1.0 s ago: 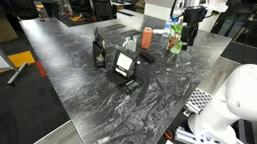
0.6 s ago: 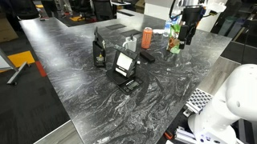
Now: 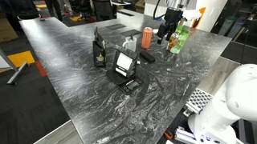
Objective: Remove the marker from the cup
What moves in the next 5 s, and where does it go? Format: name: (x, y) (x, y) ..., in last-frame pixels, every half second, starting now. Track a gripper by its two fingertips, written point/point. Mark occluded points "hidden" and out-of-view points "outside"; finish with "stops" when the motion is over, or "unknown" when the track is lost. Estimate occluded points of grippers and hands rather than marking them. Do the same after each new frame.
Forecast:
gripper: (167, 40)/(160, 43) (152, 37)/(143, 37) (140, 30)/(129, 28) (139, 29)/(127, 27) (139, 30)/(127, 28) (137, 35)/(125, 33) (135, 36)/(125, 34) (132, 36)/(128, 35) (131, 35)/(131, 35) (136, 38)/(131, 37) (138, 37)/(131, 37)

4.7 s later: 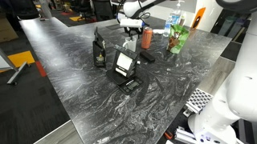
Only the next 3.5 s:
black and white marker: (131, 42) (131, 42) (132, 42) (132, 37) (131, 30) (136, 32) (141, 47) (141, 56)
gripper: (138, 38)/(130, 37) (137, 37)/(133, 37) (135, 37)/(134, 36) (135, 30)/(134, 30) (136, 17)/(135, 16) (137, 25)/(136, 25) (145, 42)/(143, 42) (152, 44)/(144, 46)

